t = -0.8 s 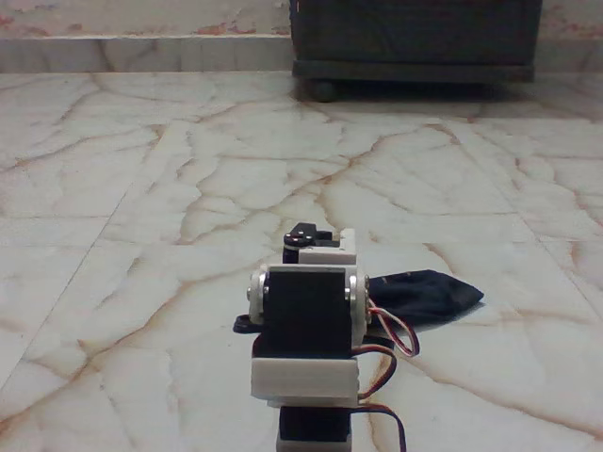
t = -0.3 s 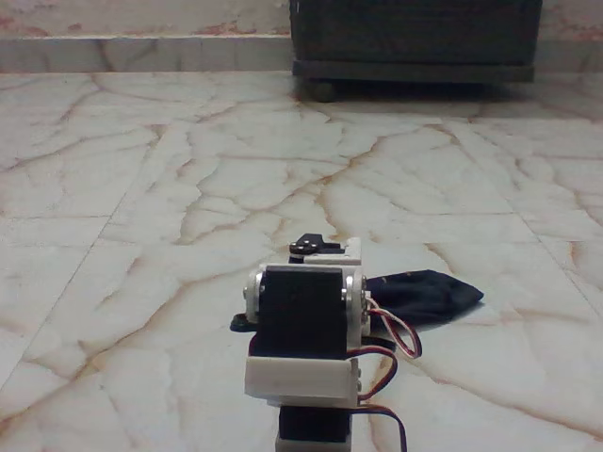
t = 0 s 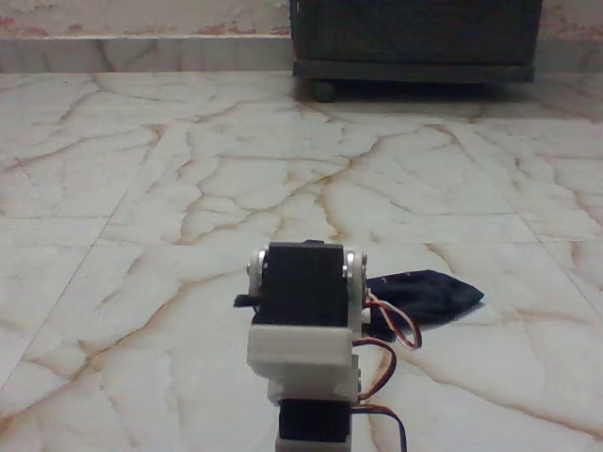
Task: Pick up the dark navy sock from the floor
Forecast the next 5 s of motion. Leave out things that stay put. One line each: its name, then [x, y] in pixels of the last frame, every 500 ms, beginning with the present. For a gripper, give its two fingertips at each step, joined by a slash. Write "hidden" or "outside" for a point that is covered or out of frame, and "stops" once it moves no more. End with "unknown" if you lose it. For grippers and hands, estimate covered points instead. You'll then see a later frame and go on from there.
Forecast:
dark navy sock: [371, 301] [371, 301] [371, 301] [371, 301] [371, 302] [371, 305] [369, 309] [366, 298] [366, 288] [369, 268] [374, 260]
gripper: [345, 259]/[344, 259] [349, 248]/[349, 248] [361, 267]/[361, 266] [358, 289]/[358, 286] [341, 329]/[343, 321] [337, 353]/[337, 346] [349, 358]/[349, 358] [358, 320]/[358, 320] [352, 290]/[352, 290] [340, 249]/[340, 248] [347, 236]/[346, 235]

